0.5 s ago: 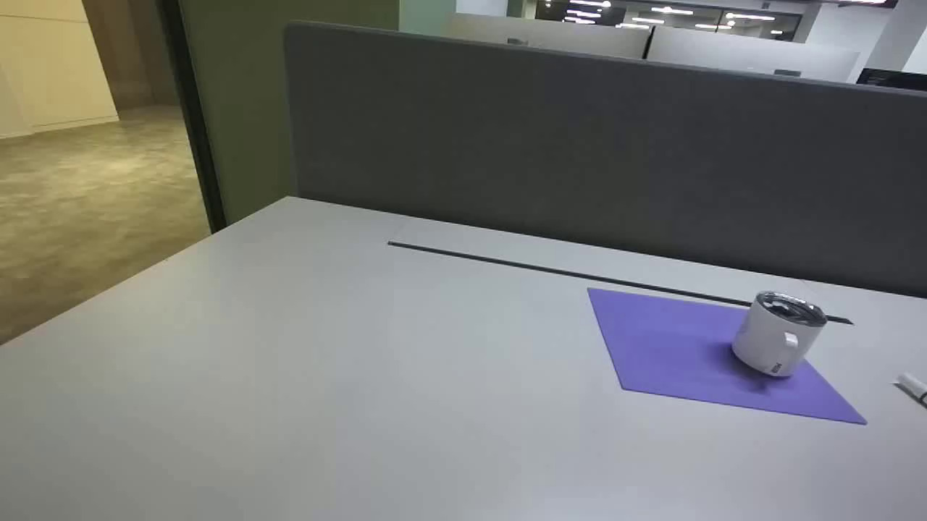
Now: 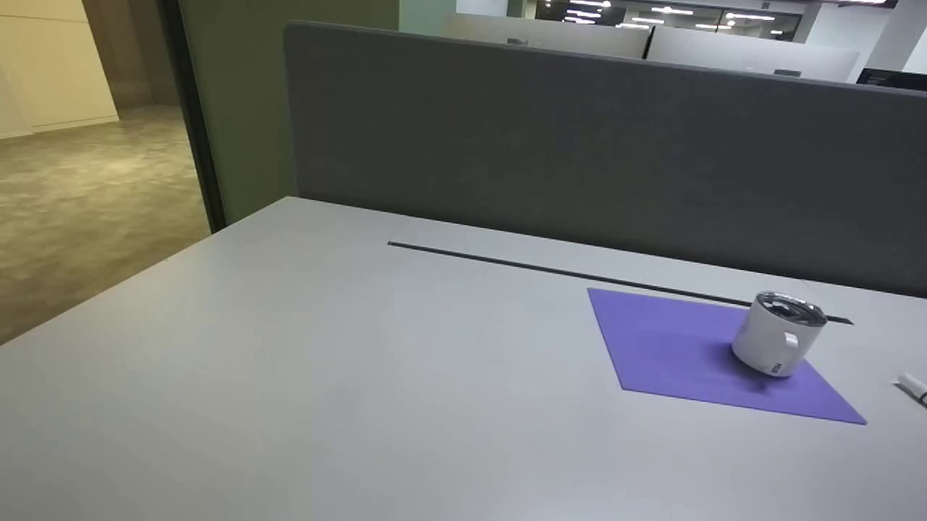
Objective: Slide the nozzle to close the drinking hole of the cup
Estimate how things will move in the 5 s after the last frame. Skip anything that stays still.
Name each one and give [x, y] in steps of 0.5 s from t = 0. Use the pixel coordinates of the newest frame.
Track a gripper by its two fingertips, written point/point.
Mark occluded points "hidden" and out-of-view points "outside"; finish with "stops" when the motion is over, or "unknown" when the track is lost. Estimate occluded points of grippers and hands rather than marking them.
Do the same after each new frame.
black robot gripper: outside outside outside [831, 184]/[849, 186] [837, 194]/[844, 197] [834, 209]/[842, 212] [815, 271]/[823, 274] [792, 298]/[798, 301] [778, 308]/[784, 311] [783, 308]/[788, 311] [789, 296]/[795, 299]

